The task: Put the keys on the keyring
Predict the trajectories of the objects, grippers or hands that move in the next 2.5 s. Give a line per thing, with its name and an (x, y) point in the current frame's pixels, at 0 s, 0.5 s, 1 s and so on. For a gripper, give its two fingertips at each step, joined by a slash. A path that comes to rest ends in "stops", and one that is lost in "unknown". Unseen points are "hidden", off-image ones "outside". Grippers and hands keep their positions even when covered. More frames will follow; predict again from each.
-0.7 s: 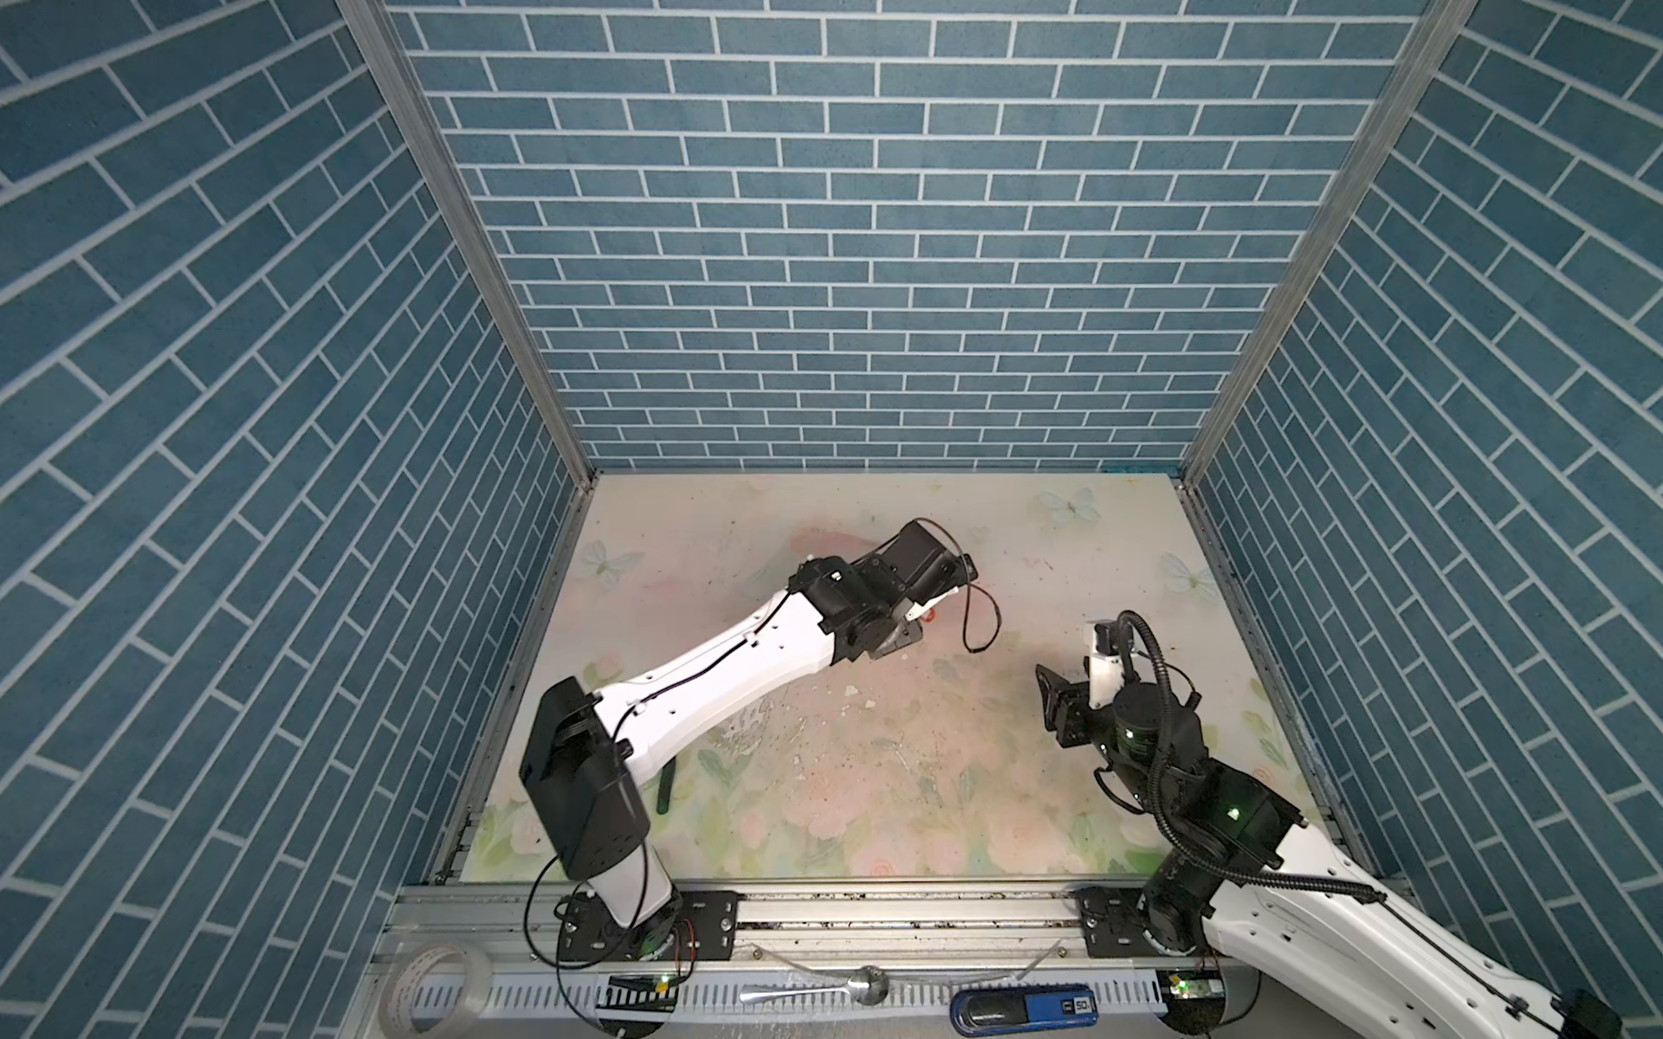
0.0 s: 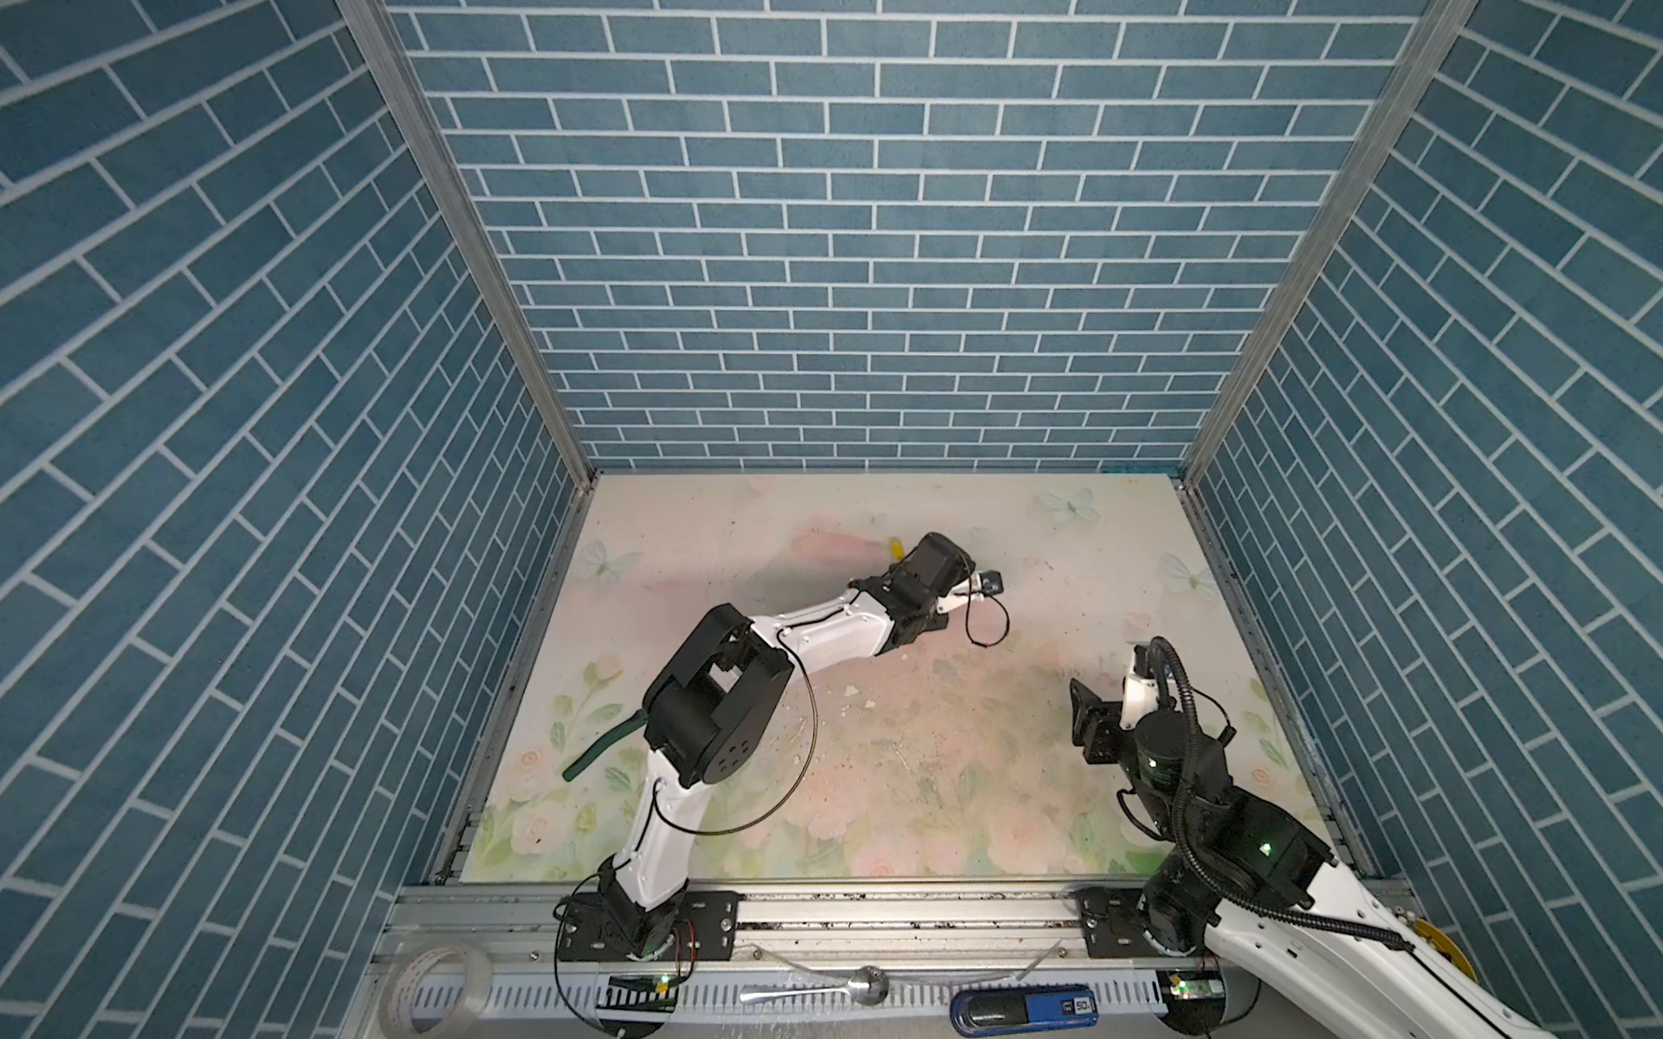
robot's left gripper: (926, 582)/(926, 583) (919, 652)/(921, 679) (764, 555)/(823, 589) (661, 615)/(722, 627) (644, 610)/(707, 609) (646, 607)/(709, 607)
robot's right gripper: (1073, 683)/(1121, 682) (1068, 676)/(1122, 673) (1123, 622)/(1194, 634) (1104, 623)/(1170, 625) stops

